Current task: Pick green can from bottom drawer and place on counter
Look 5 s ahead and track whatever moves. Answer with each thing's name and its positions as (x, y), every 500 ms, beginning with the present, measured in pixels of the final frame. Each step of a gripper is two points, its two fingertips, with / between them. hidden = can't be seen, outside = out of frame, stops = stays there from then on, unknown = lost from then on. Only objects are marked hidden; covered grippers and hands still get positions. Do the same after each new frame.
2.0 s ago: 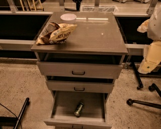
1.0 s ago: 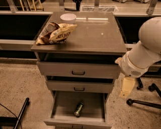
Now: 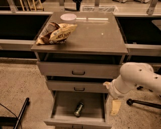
robot gripper with yellow fingers: (103, 84)/(112, 115) (99, 86)/(110, 116) (89, 91)/(102, 120) (86, 93)/(100, 120) (80, 102)/(97, 124) (79, 104)/(97, 126) (77, 102)/(95, 121) (76, 103)/(95, 117) (74, 103)/(93, 116) (72, 104)/(90, 116) (70, 104)/(87, 116)

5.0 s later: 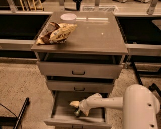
green can: (79, 109) (79, 109) (79, 109) (78, 109) (77, 108) (76, 108) (76, 108) (75, 108) (74, 109) (75, 107) (75, 106)
robot gripper with yellow fingers: (70, 104)/(87, 116) (69, 106)/(85, 116) (67, 108)/(83, 116) (67, 110)/(81, 116) (68, 110)/(79, 115) (69, 111)/(78, 115) (69, 111)/(77, 115) (68, 112)/(75, 116) (67, 112)/(74, 117) (68, 112)/(74, 116) (68, 112)/(74, 115)

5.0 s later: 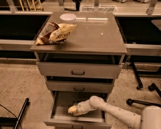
green can: (75, 106) (78, 107) (80, 107) (79, 102) (80, 95) (81, 88) (84, 73) (89, 54) (94, 41) (96, 34) (95, 27)
robot gripper with yellow fingers: (68, 112)/(74, 115) (72, 115)/(76, 115) (74, 115)/(76, 115) (74, 112)/(76, 113) (75, 108)/(78, 110) (76, 102)/(79, 104) (79, 88)/(82, 89) (83, 69)/(86, 70) (87, 53)/(91, 54) (89, 44)/(97, 46) (88, 36)/(98, 39)

